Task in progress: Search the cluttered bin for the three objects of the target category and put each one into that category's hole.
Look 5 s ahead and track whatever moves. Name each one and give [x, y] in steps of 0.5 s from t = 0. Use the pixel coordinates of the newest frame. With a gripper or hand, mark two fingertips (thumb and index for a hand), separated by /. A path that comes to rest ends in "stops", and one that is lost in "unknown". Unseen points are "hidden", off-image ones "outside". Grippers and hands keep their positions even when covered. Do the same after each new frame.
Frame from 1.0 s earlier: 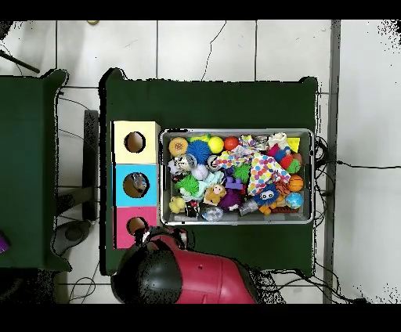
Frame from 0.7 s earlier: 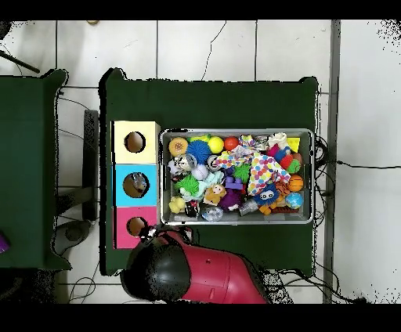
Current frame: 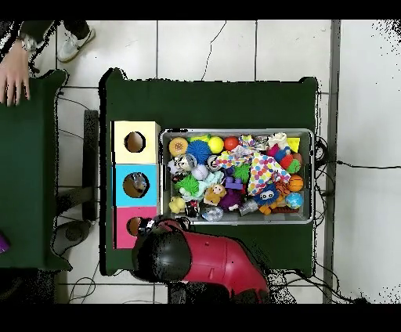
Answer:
person's left hand: [0, 85]/[2, 103] [4, 97]/[11, 115] [0, 153]/[0, 169] [1, 246]/[1, 256] outside outside outside outside outside outside outside
gripper: [160, 216]/[175, 216] [162, 205]/[176, 205] [155, 215]/[168, 214] [155, 225]/[169, 224] [161, 222]/[174, 221] [166, 223]/[178, 222] [170, 221]/[182, 220] [175, 216]/[186, 215] [176, 204]/[187, 203] [178, 205]/[189, 203] [182, 222]/[194, 219]

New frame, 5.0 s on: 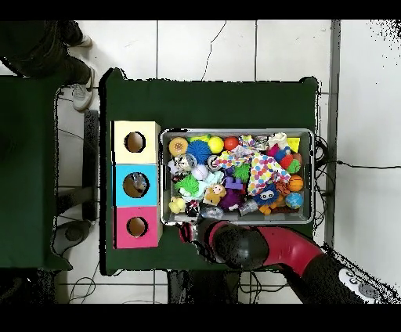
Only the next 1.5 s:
gripper: [182, 221]/[194, 219] [179, 230]/[191, 227] [175, 234]/[186, 231] [180, 233]/[191, 230]

